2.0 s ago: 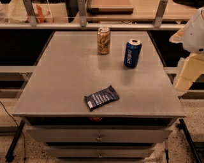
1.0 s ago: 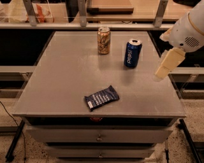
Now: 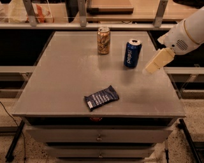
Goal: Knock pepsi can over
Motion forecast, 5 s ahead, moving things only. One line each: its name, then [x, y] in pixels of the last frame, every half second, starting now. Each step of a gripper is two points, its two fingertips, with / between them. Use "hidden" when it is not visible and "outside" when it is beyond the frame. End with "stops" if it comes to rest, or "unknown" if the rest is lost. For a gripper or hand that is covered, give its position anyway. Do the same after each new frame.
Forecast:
robot gripper with cream fingers: [145, 73]/[159, 40] [140, 72]/[154, 42] [135, 72]/[149, 44] [132, 72]/[146, 46] [128, 71]/[141, 47] [125, 70]/[137, 47] [123, 69]/[135, 48] [122, 67]/[134, 47] [122, 65]/[134, 46] [122, 63]/[132, 46] [122, 57]/[127, 48]

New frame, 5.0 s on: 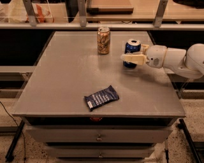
blue pepsi can: [132, 53] [132, 52] [132, 48] [131, 37] [124, 36] [115, 41] [106, 51] [105, 57] [105, 60] [105, 63] [103, 65]
robot gripper with cream fingers: [122, 57]/[127, 48] [123, 55]/[127, 47] [124, 52]/[127, 42] [124, 43]/[126, 30] [120, 47]/[118, 30] [115, 54]/[108, 36] [109, 63]/[97, 49] [108, 67]/[96, 54] [108, 70]/[96, 58] [109, 72]/[96, 59] [115, 74]/[92, 55]

